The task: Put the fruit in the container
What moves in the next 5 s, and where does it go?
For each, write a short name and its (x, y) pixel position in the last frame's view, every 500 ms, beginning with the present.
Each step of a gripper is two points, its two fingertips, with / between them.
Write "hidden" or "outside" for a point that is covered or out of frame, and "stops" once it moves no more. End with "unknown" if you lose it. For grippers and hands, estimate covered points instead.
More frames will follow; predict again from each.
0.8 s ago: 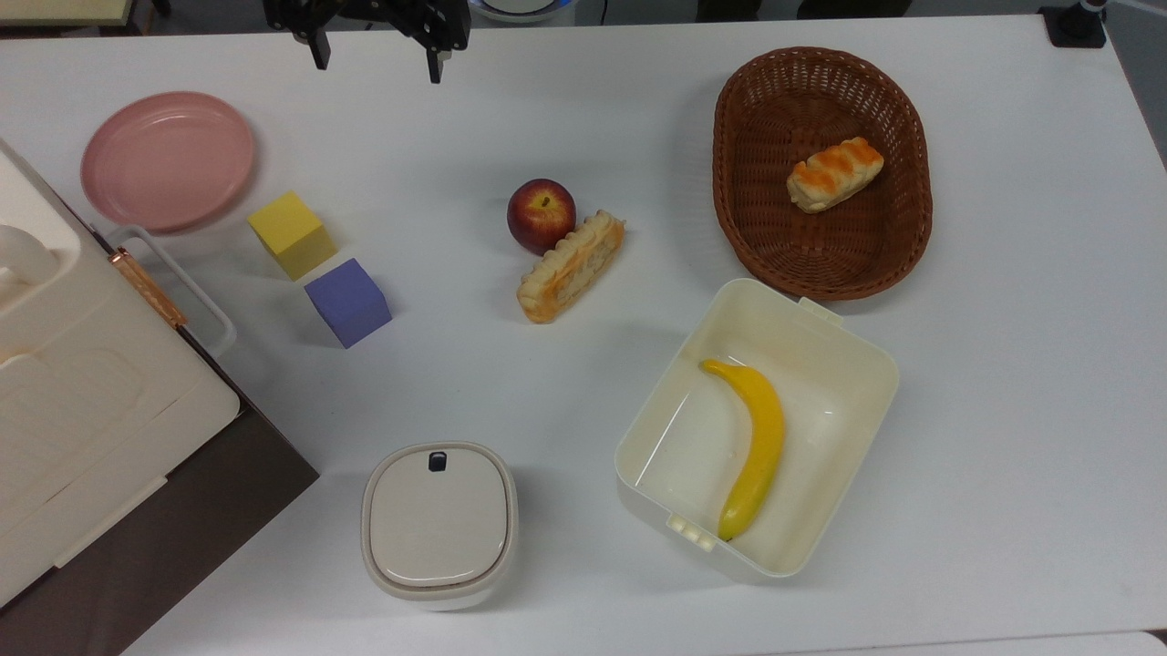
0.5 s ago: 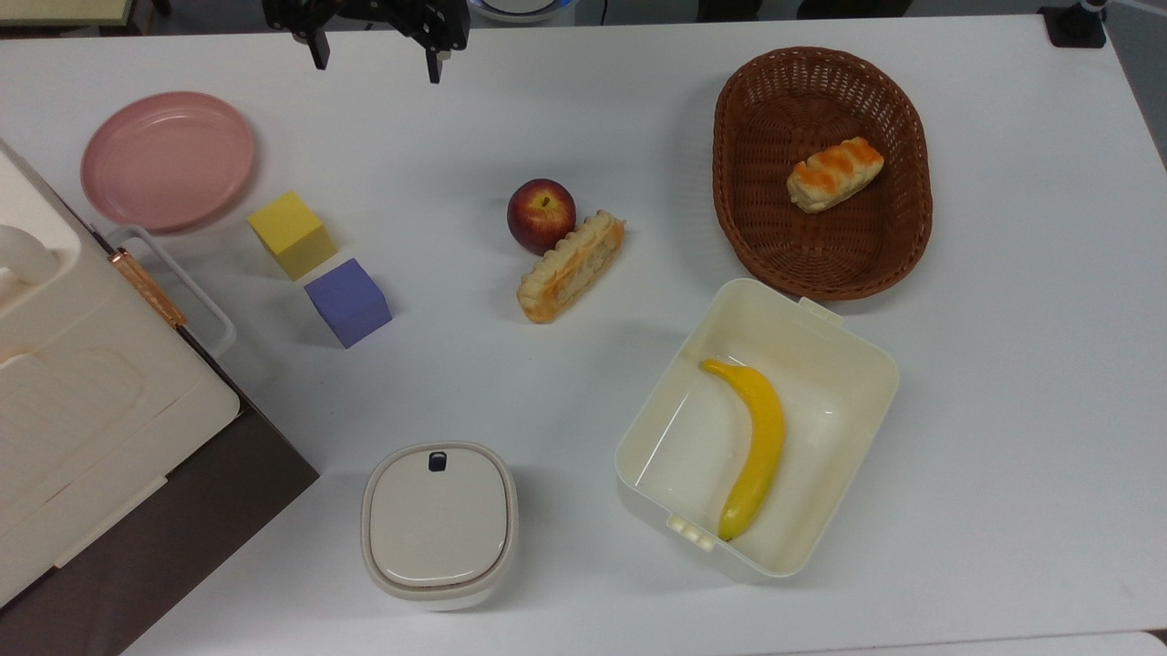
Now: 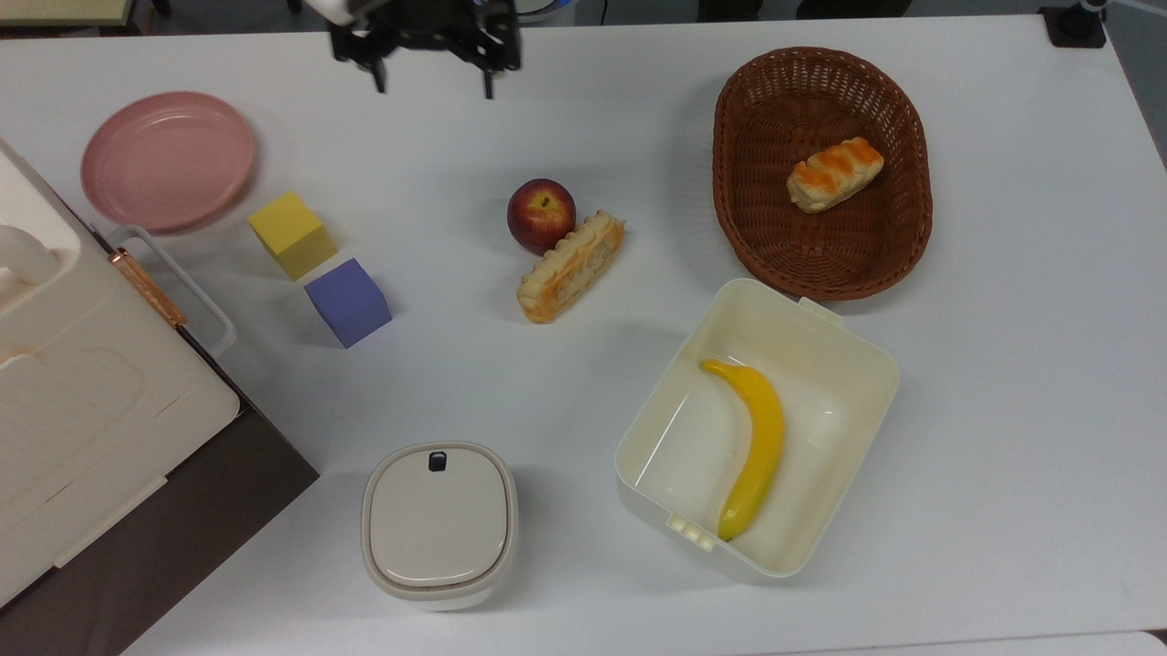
red apple: (542, 215) (542, 215) (542, 216) (546, 217) (550, 213) (581, 203) (658, 260) (709, 300) (743, 317) (741, 442) (706, 461)
long golden pastry: (571, 266) (571, 266) (572, 267) (573, 268) (576, 269) (549, 251) stops
yellow banana: (757, 443) (757, 443) (757, 443) (757, 443) (757, 443) (757, 443) (757, 443) (757, 443) (757, 443) (785, 473) (759, 465)
gripper: (388, 88)/(486, 93) (503, 146)/(586, 135) (514, 193)/(587, 172) (515, 219)/(585, 198) (519, 220)/(581, 202) (538, 196)/(610, 177) (615, 264)/(691, 243) (679, 330)/(753, 307) (703, 328)/(778, 302) (704, 328)/(786, 299) (597, 284)/(687, 266)

